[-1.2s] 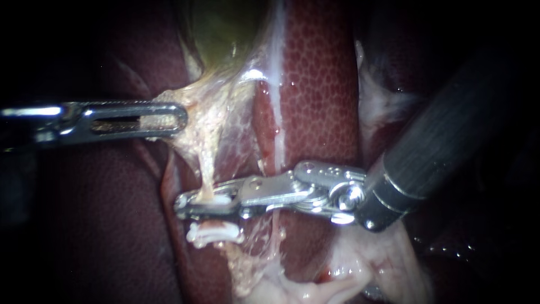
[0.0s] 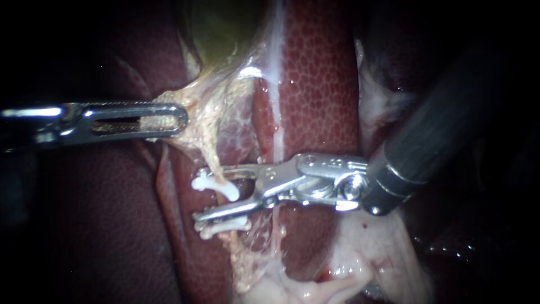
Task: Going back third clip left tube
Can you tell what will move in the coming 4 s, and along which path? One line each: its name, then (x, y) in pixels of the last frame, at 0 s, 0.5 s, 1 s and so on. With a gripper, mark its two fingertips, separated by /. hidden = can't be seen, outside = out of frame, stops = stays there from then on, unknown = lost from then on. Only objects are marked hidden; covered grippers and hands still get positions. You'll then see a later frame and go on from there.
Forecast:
white surgical clip: (215, 185) (213, 191) (211, 196) (211, 196) (213, 193) (213, 193) (214, 193) (237, 191) (243, 190)
yellowish duct with tissue: (212, 163) (211, 165) (209, 166) (209, 166) (209, 166) (209, 166) (210, 166) (235, 173) (242, 175)
left gripper: (187, 119)/(183, 113) (187, 119)/(183, 113) (187, 118)/(183, 112) (187, 119)/(182, 113) (186, 119)/(181, 113) (185, 119)/(181, 113) (187, 119)/(183, 113) (219, 127)/(213, 122) (239, 133)/(234, 126)
right gripper: (199, 173)/(195, 220) (194, 178)/(190, 225) (189, 183)/(184, 230) (220, 175)/(218, 222) (260, 164)/(261, 210) (302, 158)/(306, 211) (319, 146)/(324, 200) (322, 146)/(328, 201) (322, 147)/(328, 202)

